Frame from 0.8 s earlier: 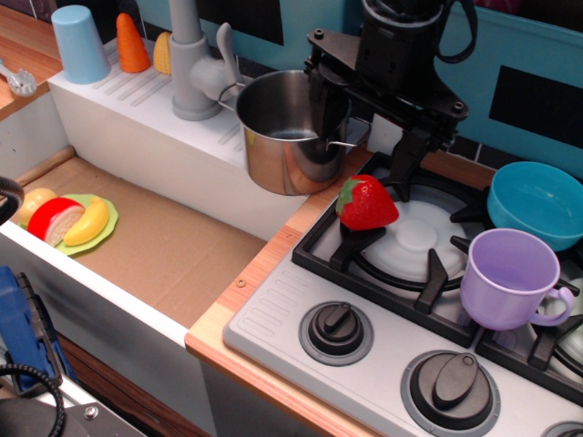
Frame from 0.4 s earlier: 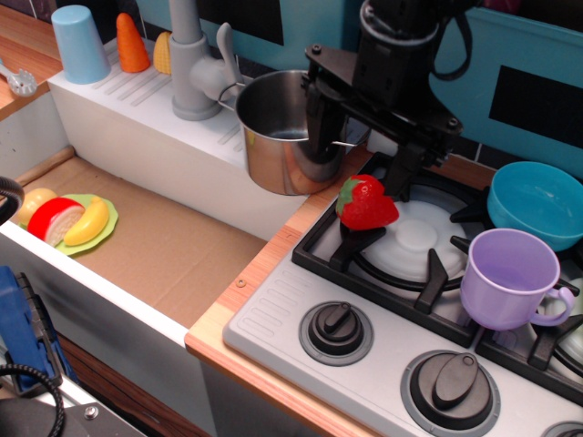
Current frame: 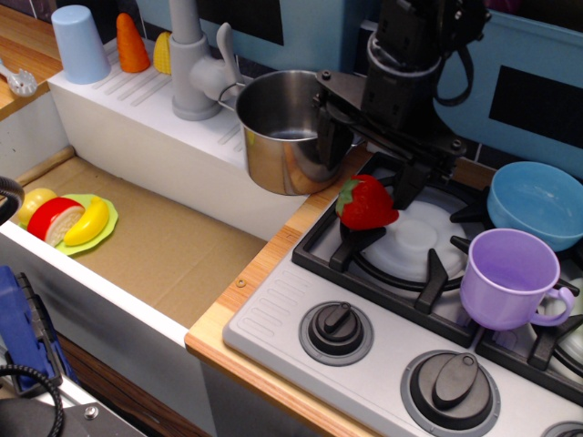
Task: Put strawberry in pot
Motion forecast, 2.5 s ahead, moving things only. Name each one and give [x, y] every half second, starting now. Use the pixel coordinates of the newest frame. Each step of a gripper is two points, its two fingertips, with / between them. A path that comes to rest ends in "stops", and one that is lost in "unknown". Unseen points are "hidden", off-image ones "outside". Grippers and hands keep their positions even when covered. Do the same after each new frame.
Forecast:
red toy strawberry: [366, 204] [366, 204] [367, 203] [364, 204] [350, 176] [317, 105]
black robot gripper: [329, 168]/[399, 209] [341, 173]/[410, 209] [340, 189]/[404, 225] [330, 201]/[392, 235] [310, 179]/[372, 213] [278, 107]/[339, 143]

